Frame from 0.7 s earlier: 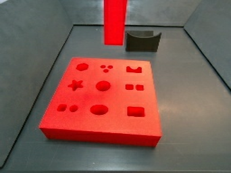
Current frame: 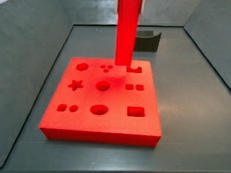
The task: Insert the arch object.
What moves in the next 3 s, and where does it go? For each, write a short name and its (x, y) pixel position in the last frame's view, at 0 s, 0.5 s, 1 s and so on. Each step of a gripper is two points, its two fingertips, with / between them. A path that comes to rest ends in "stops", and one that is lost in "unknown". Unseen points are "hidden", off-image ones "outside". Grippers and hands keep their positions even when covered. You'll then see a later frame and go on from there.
red arch peg: (127, 27) (138, 43) (140, 42) (140, 41) (139, 40) (138, 41) (138, 42)
robot gripper: (117, 14)/(141, 15) (129, 29)/(152, 31) (131, 27)/(154, 29) (131, 26)/(154, 28) (130, 26)/(153, 27) (130, 26)/(152, 28) (129, 27)/(152, 29)

